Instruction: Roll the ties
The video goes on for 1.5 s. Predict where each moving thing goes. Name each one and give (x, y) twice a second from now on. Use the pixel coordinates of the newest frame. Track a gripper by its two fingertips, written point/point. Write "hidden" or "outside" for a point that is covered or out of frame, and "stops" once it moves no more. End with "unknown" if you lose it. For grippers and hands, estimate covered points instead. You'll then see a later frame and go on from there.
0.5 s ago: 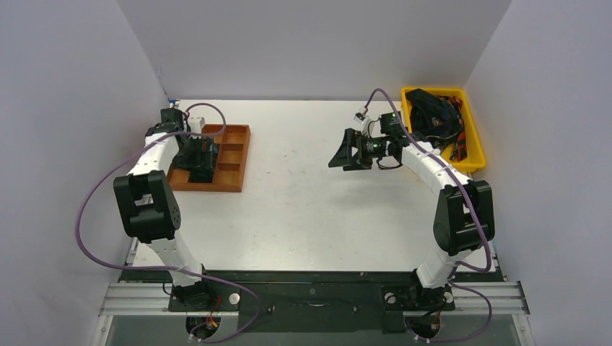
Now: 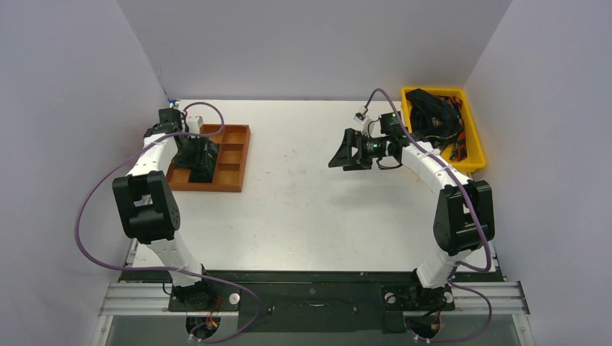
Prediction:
robot's left gripper: (195, 169)/(208, 169) (188, 174)/(212, 171) (182, 123)/(210, 124) (221, 148)/(246, 151)
robot's right gripper: (330, 165)/(341, 169) (332, 166)/(345, 170) (378, 142)/(395, 142) (407, 162)/(429, 161)

